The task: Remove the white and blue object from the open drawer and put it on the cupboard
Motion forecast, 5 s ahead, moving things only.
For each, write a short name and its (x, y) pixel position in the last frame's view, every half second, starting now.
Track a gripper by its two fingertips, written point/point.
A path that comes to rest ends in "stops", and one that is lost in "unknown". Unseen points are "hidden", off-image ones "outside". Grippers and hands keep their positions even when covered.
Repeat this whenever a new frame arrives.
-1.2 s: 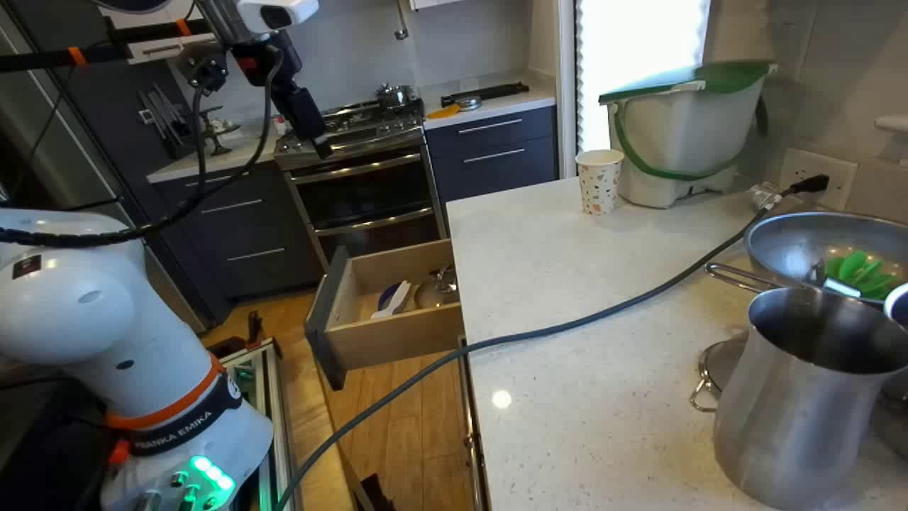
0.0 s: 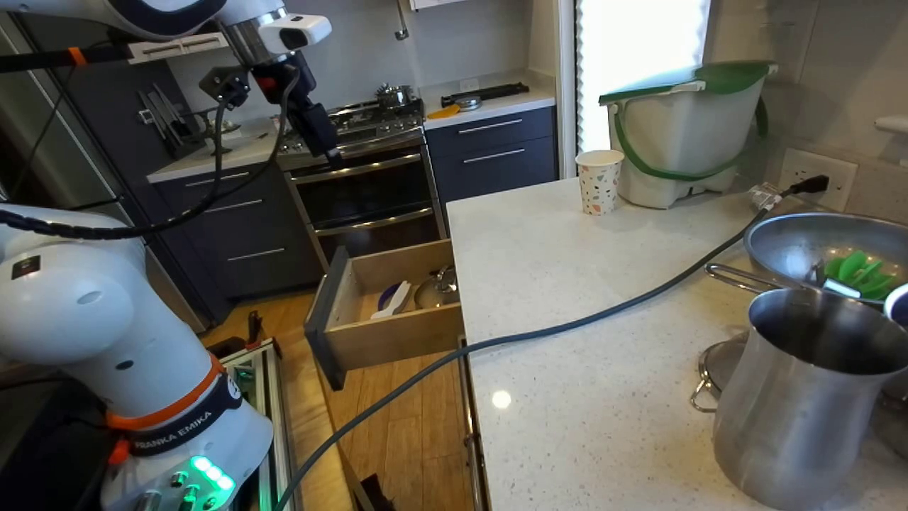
gripper: (339, 169)/(320, 157) (359, 180)/(338, 172) (362, 214)/(336, 207) (389, 277)/(358, 273) (413, 292)/(382, 290) (417, 295)/(387, 292) (415, 295)/(394, 293) (405, 295)/(401, 295) (405, 291)/(399, 290) (410, 288)/(386, 284) (409, 293)/(382, 288)

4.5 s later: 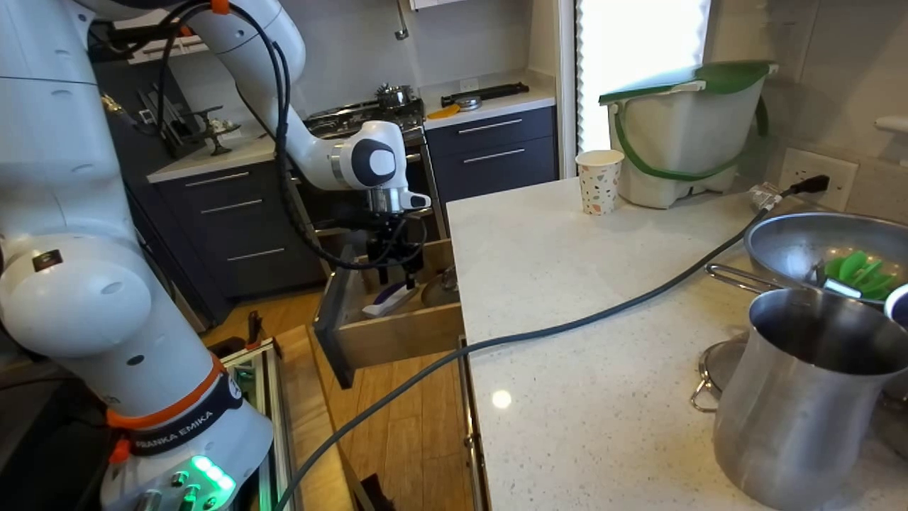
white and blue brush: (390, 298) (390, 298) (391, 293) (391, 287) (392, 277) (393, 236) (414, 226) (425, 223) (477, 222) (497, 244) (499, 248)
gripper: (410, 288)/(385, 284) (409, 293)/(382, 288) (407, 300)/(388, 295) (404, 302)/(393, 299) (404, 281)/(393, 279) (406, 239)/(396, 238) (427, 230)/(418, 228) (434, 228)/(427, 225) (492, 232)/(486, 226) (502, 254)/(497, 246) (509, 220)/(495, 204)

